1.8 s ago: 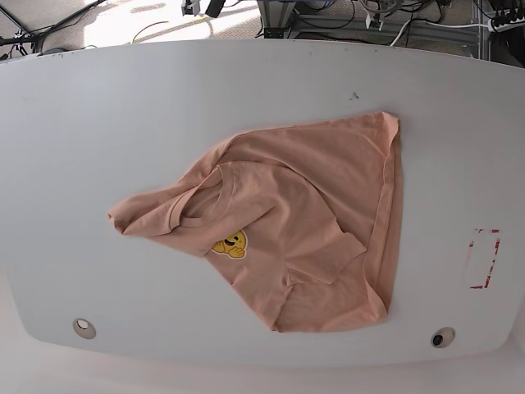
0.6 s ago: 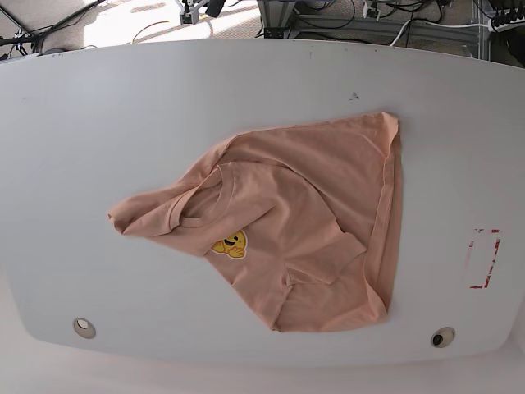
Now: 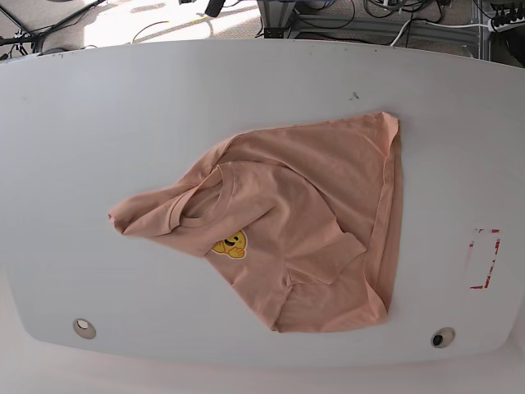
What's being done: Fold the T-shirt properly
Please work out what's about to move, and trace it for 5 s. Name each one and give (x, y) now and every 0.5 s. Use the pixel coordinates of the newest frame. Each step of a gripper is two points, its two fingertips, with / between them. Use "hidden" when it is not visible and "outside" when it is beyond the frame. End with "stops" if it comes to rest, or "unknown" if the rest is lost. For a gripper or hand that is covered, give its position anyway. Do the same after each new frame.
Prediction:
robot's left gripper: (393, 1)/outside outside (442, 10)/(411, 2) (447, 32)/(415, 24) (452, 64)/(413, 56) (456, 88)/(412, 82) (464, 90)/(420, 87) (466, 103)/(422, 100) stops
robot's right gripper: outside outside outside (172, 11)/(168, 12) (158, 67)/(154, 67) (157, 123)/(150, 124) (221, 153)/(202, 166) (244, 151)/(231, 168) (250, 155)/(238, 171) (239, 169)/(226, 185) (242, 154)/(229, 171)

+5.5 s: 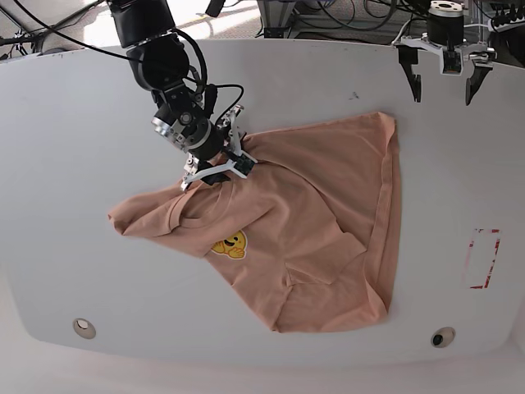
robot's right gripper: (240, 164)/(228, 180) (233, 172)/(221, 189) (237, 171)/(225, 187) (238, 170)/(226, 186) (241, 181)/(229, 197) (245, 199)/(230, 214) (258, 189)/(243, 202) (267, 199)/(252, 212) (269, 191)/(254, 203) (262, 198)/(262, 198) (236, 210)/(222, 219)

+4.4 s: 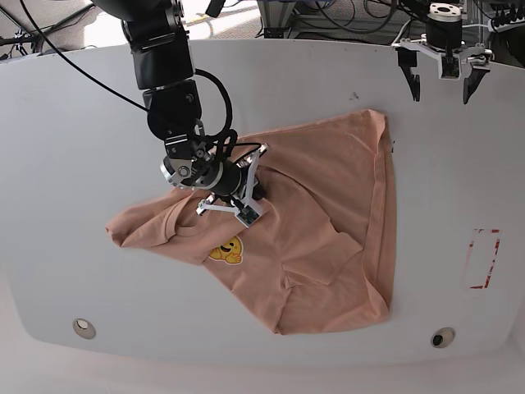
robot's left gripper: (464, 104)/(421, 101) (465, 107)/(422, 105) (463, 108)/(421, 106) (464, 108)/(422, 107) (464, 109)/(422, 107) (465, 108)/(423, 106) (465, 108)/(423, 106) (464, 108)/(422, 106) (461, 116)/(419, 114) (419, 126)/(377, 122) (413, 146)/(373, 142)
robot's right gripper: (262, 198)/(262, 198) (243, 211)/(236, 215) (206, 200)/(183, 205) (220, 193)/(201, 194) (250, 186)/(228, 195) (297, 178)/(278, 203) (282, 193)/(261, 213) (273, 204)/(272, 205) (266, 233)/(266, 234) (255, 248)/(254, 249) (245, 249)/(244, 249)

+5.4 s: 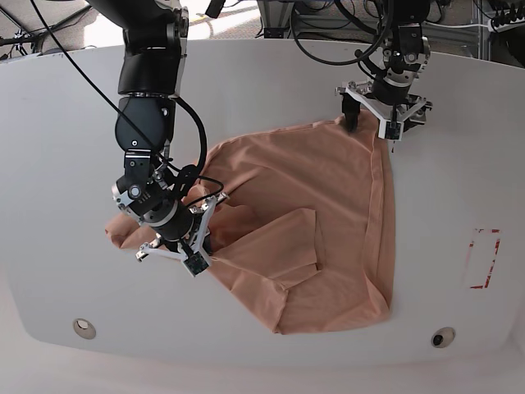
peach T-shirt: (291, 225) (297, 231) (294, 220) (309, 199) (316, 193) (317, 193) (317, 193) (316, 193) (314, 191) (307, 197) (295, 223)
robot's left gripper: (394, 137)/(357, 132) (377, 139)/(376, 139) (405, 118)/(404, 117) (441, 100)/(439, 99) (446, 96)/(445, 96) (446, 100)/(445, 100) (446, 103)/(445, 102) (446, 102)/(445, 102) (445, 103)/(444, 102) (475, 134)/(474, 134) (487, 202)/(485, 202)
robot's right gripper: (208, 254)/(208, 255) (192, 278)/(192, 278) (158, 323)/(157, 323) (144, 363)/(144, 363) (154, 322)/(131, 331) (149, 224)/(125, 229) (166, 167)/(144, 173) (171, 166)/(152, 168) (163, 161)/(162, 161) (151, 159)/(149, 159) (130, 199)/(129, 200)

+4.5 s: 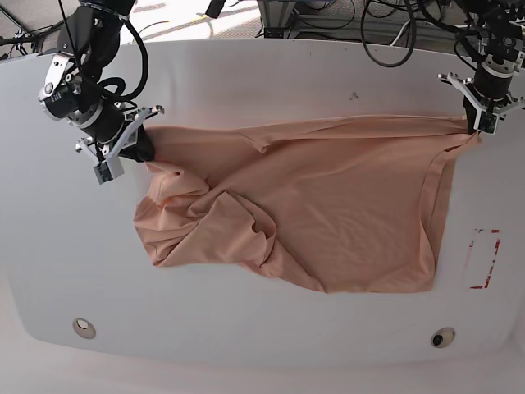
peach T-shirt: (307, 197) (295, 223) (291, 273) (303, 347) (311, 347) (304, 279) (314, 213) (317, 210) stops
robot's left gripper: (475, 134)/(474, 134) (487, 202)/(485, 202) (473, 313)/(472, 312) outside outside (478, 284)/(477, 284) (475, 161)/(474, 160) (495, 142)/(493, 141) (510, 147)/(509, 146) (507, 154)/(506, 153) (504, 161)/(503, 161)
robot's right gripper: (151, 159)/(149, 159) (130, 199)/(129, 200) (103, 292)/(102, 293) outside outside (78, 278)/(77, 279) (107, 175)/(106, 175) (187, 124)/(160, 129) (228, 118)/(202, 121) (251, 125)/(228, 127) (256, 135)/(246, 135)

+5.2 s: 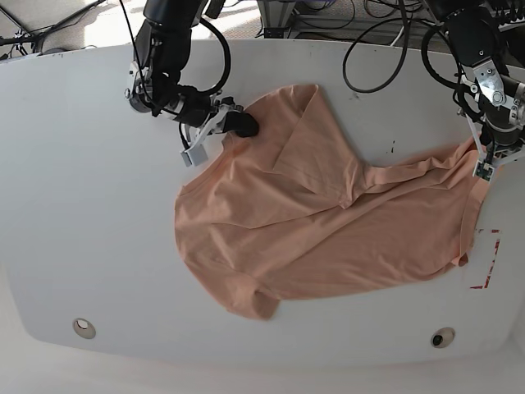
peach T-shirt: (319, 209) (301, 186) (287, 176) (273, 228) (265, 305) (270, 352) (251, 287) (246, 228) (255, 196) (252, 200) (250, 205)
robot's left gripper: (504, 161)/(503, 160) (484, 156)/(483, 156) (455, 132)/(454, 131) (461, 242)/(460, 241) (505, 373)/(503, 373) outside (494, 359)/(493, 359) (456, 220)/(455, 219) (460, 134)/(459, 133) (457, 207)/(456, 206) (450, 213)/(449, 213)
robot's right gripper: (250, 135)/(249, 135) (188, 119)/(188, 119) (153, 123)/(153, 124) (115, 209)/(114, 209) (67, 327)/(66, 327) outside (59, 315)/(58, 315) (92, 202)/(91, 202) (102, 126)/(102, 127) (110, 179)/(109, 179) (107, 180)/(106, 180)

